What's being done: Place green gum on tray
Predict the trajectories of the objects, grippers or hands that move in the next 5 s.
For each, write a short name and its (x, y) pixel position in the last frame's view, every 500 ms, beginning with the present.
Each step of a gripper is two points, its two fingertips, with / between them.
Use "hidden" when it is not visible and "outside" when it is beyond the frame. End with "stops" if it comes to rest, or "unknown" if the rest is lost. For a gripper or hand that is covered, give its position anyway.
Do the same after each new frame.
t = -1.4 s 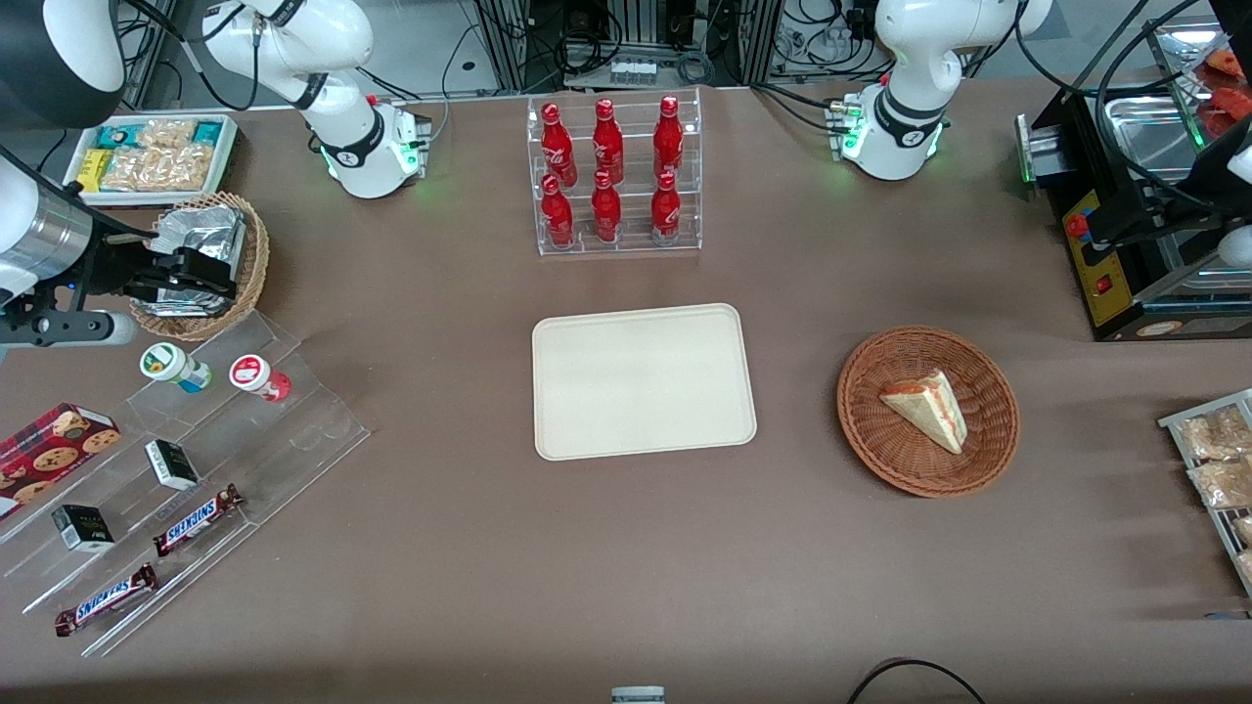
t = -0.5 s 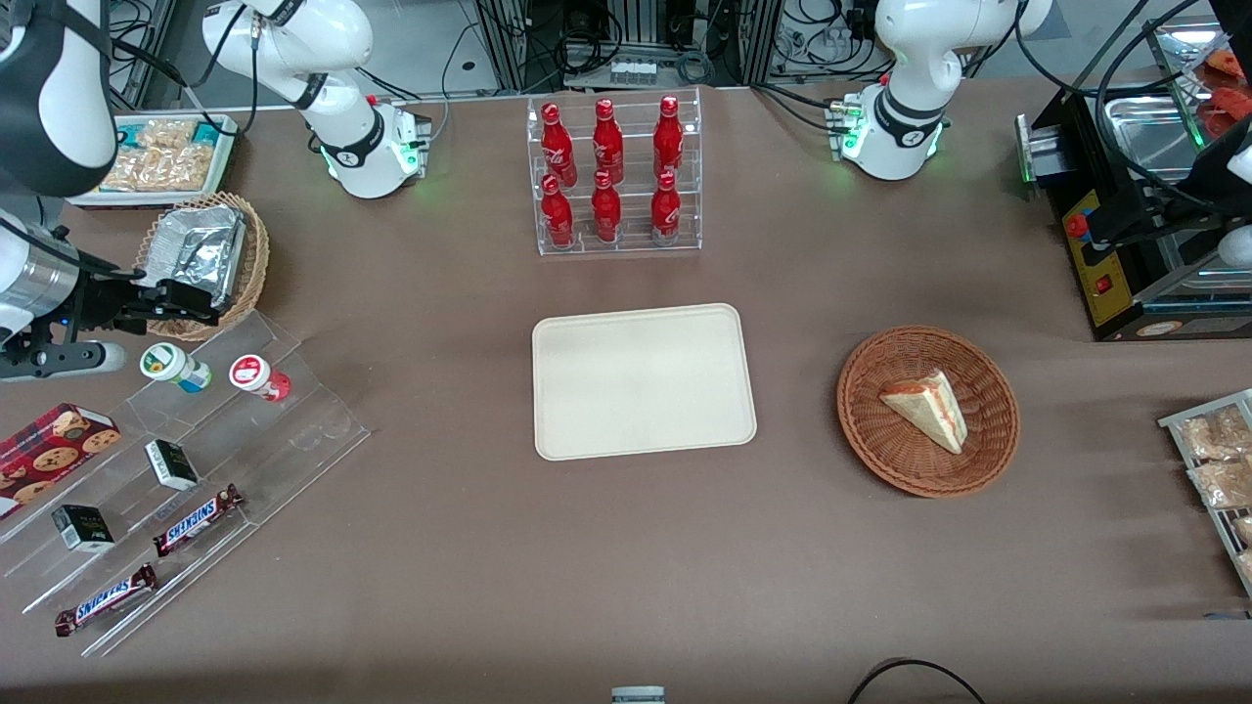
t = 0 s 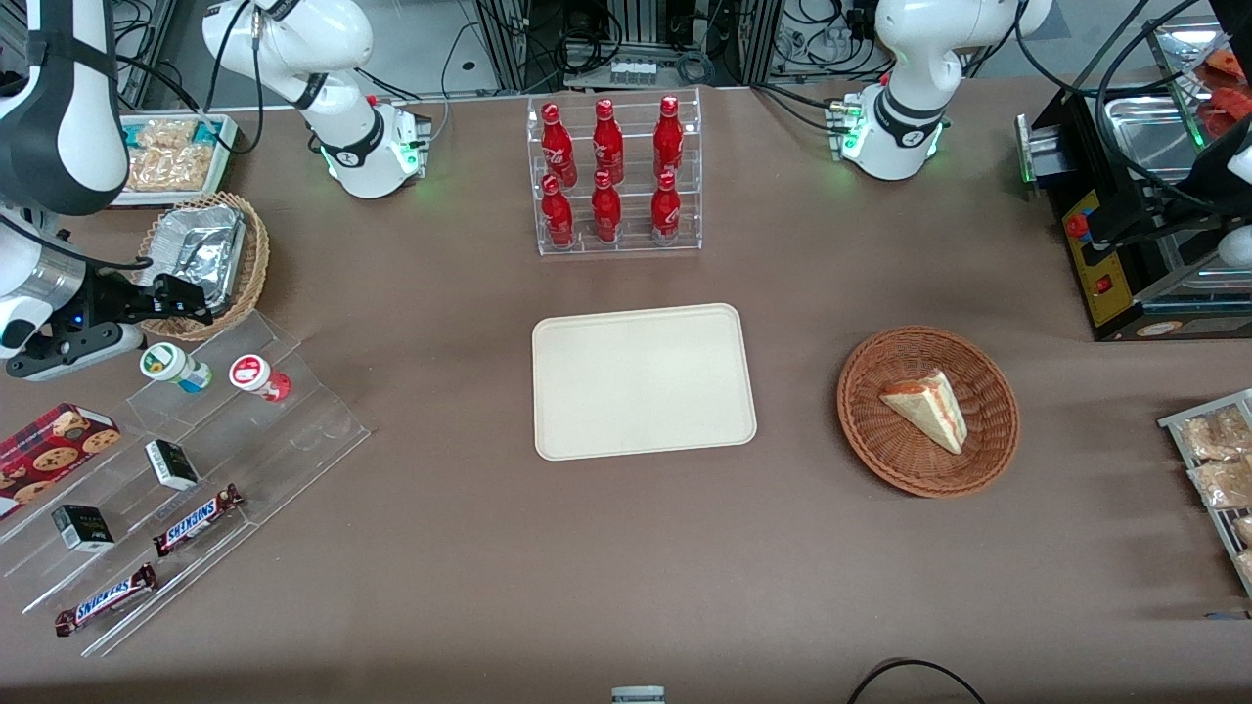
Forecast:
green gum bottle: (174, 368) (174, 368) (174, 368) (174, 368) (174, 368) (174, 368) (174, 368) (167, 354) (206, 338) (306, 325) (444, 321)
gripper: (148, 343)/(209, 321) (137, 363)/(195, 331) (123, 379)/(180, 346) (128, 385)/(185, 353) (138, 381)/(192, 349) (138, 379)/(191, 348) (152, 377)/(186, 356) (134, 371)/(169, 348) (157, 343)/(195, 320) (279, 326)/(318, 309) (429, 315)/(469, 305)

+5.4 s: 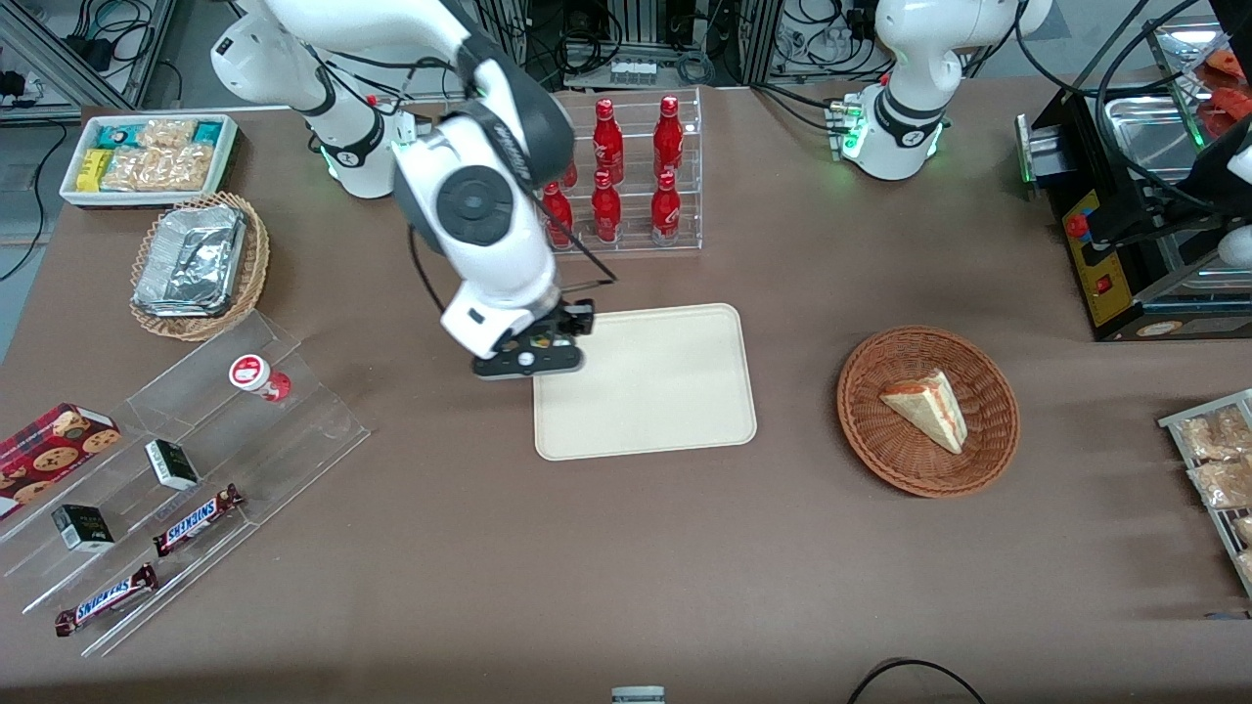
gripper: (530, 343)/(568, 339) (582, 351)/(618, 348) (605, 355)/(638, 352) (616, 363)/(649, 361) (623, 363)/(655, 361) (629, 360)/(661, 358) (625, 360)/(665, 358) (613, 354)/(666, 353) (524, 328)/(584, 322) (413, 286)/(478, 279) (261, 274)/(330, 267)

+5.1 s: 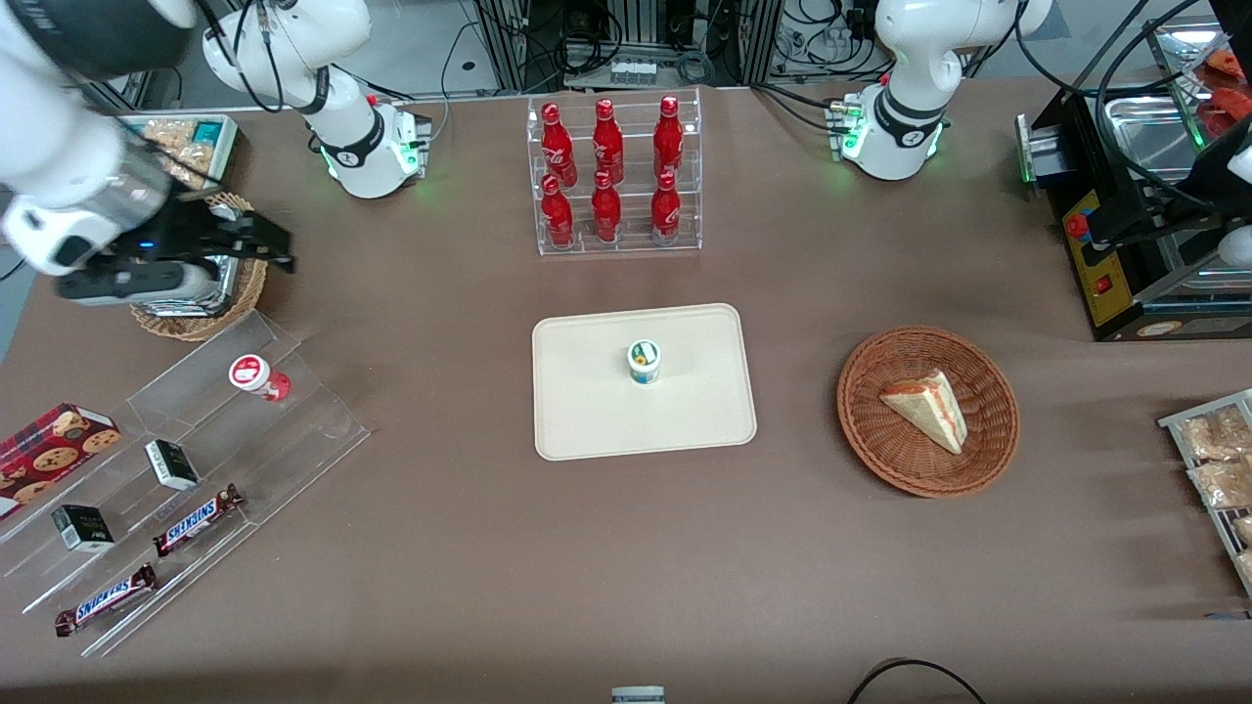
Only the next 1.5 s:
gripper: (228, 275)/(296, 268) (140, 288)/(210, 279) (124, 301)/(197, 290) (128, 306)/(201, 296)

